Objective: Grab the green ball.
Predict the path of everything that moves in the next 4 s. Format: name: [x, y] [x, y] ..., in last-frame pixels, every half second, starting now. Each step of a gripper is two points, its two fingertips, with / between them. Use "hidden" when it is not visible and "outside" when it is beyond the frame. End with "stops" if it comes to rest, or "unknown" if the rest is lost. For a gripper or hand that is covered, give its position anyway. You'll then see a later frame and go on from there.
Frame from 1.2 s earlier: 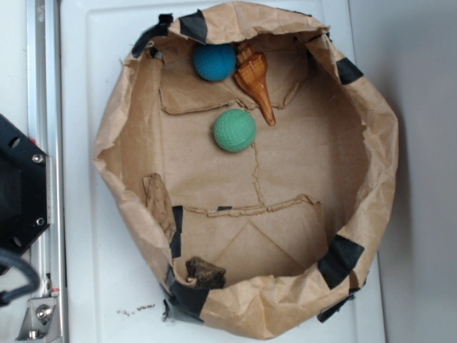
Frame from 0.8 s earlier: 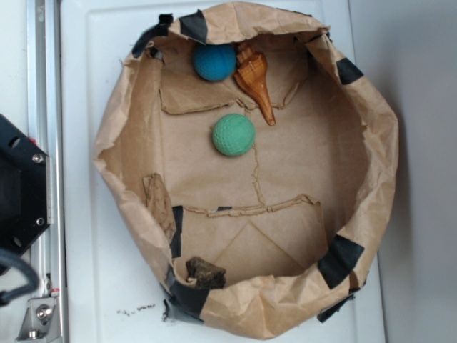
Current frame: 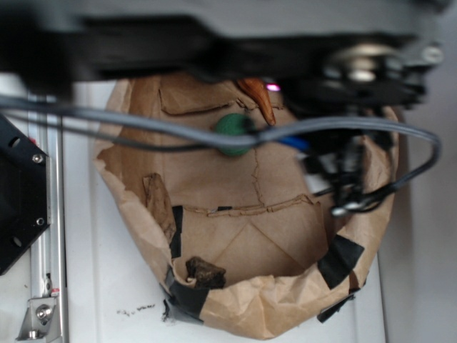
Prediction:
green ball: [234, 134] [234, 134] [234, 134] [234, 134] [234, 134] [236, 137] [233, 141] [225, 147] [231, 152]
black robot gripper: [308, 166]/[303, 61] [302, 172]/[297, 72] [296, 174]/[291, 75] [267, 186]/[263, 88] [249, 172]/[239, 91] [246, 164]/[237, 95] [243, 165]/[236, 105] [233, 166]/[225, 118] [233, 164]/[226, 126]

